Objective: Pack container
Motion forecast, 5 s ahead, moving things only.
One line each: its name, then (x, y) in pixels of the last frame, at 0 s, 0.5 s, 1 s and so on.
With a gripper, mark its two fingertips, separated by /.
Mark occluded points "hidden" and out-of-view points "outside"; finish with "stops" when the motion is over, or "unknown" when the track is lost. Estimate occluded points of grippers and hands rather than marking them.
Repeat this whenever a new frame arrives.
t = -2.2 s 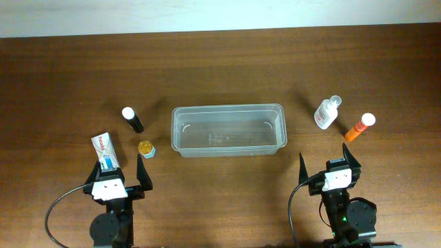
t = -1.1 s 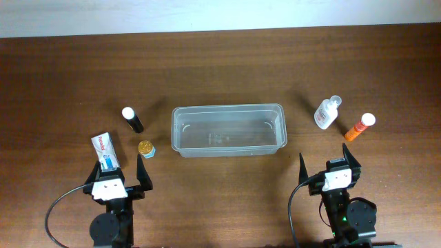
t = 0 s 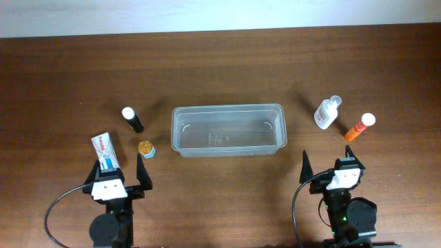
white plastic bottle: (327, 112) (327, 112) (327, 112) (327, 112) (327, 112) (328, 112) (316, 108) (295, 101) (278, 110) (269, 122) (271, 124)
robot's left gripper: (101, 161)/(138, 155) (107, 165)/(143, 160) (103, 138)/(140, 134) (104, 126)/(141, 123) (105, 124)/(142, 121) stops
robot's right gripper: (307, 152)/(343, 149) (318, 153)/(356, 154) (322, 123)/(360, 127) (334, 89)/(369, 97) (323, 102)/(350, 106) (325, 104)/(336, 105) (328, 105)/(333, 105) (306, 84)/(311, 83) (266, 101)/(271, 100) (267, 113)/(271, 113) (262, 113)/(278, 112)

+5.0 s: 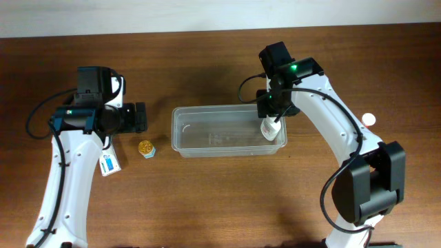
orange tube with white cap: (360, 127) (360, 127) (360, 127) (360, 128) (360, 128) (363, 118) (336, 104) (291, 105) hidden (261, 145) (261, 145)
robot's right gripper: (262, 113)/(278, 112) (293, 68)/(331, 72) (352, 105)/(386, 121) (348, 119)/(371, 130) (355, 122)/(365, 126) (364, 119)/(368, 120) (330, 97)/(335, 97) (269, 116)/(273, 115) (261, 142)/(265, 141) (258, 145)/(270, 142) (255, 125)/(271, 120)

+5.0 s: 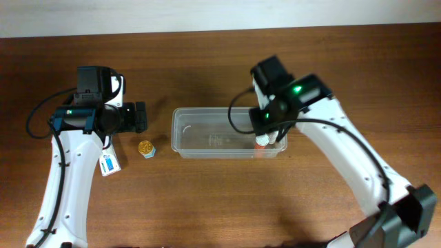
robot's left gripper: (105, 120)/(142, 117) (105, 122)/(142, 118) (122, 140)/(153, 134) (133, 145)/(156, 140) (134, 144)/(156, 139) (131, 144)/(154, 139) (125, 138)/(150, 131) (128, 123)/(144, 119) (131, 123)/(142, 120) (132, 122)/(140, 120) (151, 104)/(161, 103)
robot's right gripper: (255, 125)/(271, 120) (315, 91)/(355, 96) (327, 115)/(365, 122) stops

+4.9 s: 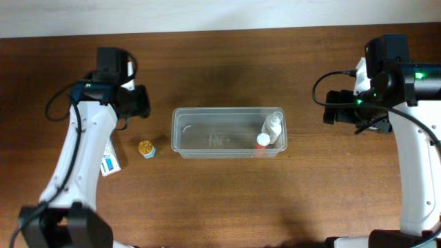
dark bottle with white cap: hidden hidden (242, 130) (251, 131) stops
robot's left gripper: (134, 106)/(144, 105) (203, 120)/(212, 121) (231, 126)/(240, 127) (245, 128)/(254, 130) (241, 127)/(259, 131) (222, 91)/(252, 99) (139, 119)/(170, 112) (134, 141)/(161, 131) (135, 155)/(160, 145) (140, 153)/(159, 145) (144, 152)/(156, 147)

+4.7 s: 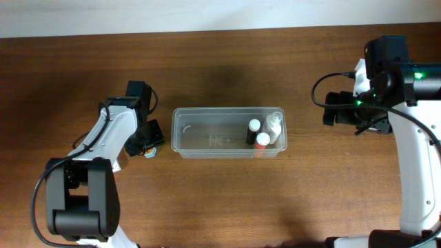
small jar with gold lid: (147, 149) (149, 151) hidden hidden (230, 139) stops
robot's left gripper: (141, 153)/(158, 146) (144, 152)/(156, 148) (162, 114)/(175, 110) (221, 131)/(234, 132) (226, 139)/(238, 141) (219, 137)/(239, 140) (148, 95)/(177, 88) (85, 132)/(114, 114) (96, 171)/(121, 151) (98, 161)/(121, 143) (103, 164)/(121, 150)

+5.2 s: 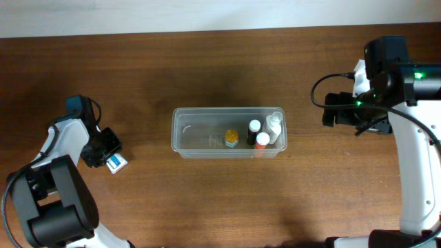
white and blue Panadol box: (108, 153) (107, 153) hidden hidden (212, 134) (209, 135) stops
robot's left gripper: (108, 161)/(118, 154) (106, 160)/(116, 153) (162, 108)/(172, 111) (200, 112)/(208, 119) (207, 124)/(212, 133) (206, 126)/(214, 141) (186, 77)/(214, 103) (111, 81)/(150, 77) (109, 103)/(147, 97) (98, 150)/(139, 142) (99, 182)/(138, 171)
robot's right gripper: (324, 120)/(361, 126) (324, 120)/(361, 126) (324, 120)/(362, 125) (324, 120)/(361, 125) (324, 119)/(361, 124) (324, 119)/(361, 124) (323, 117)/(362, 121) (313, 100)/(350, 98) (310, 103)/(347, 100) (324, 140)/(365, 138) (323, 158)/(363, 156)

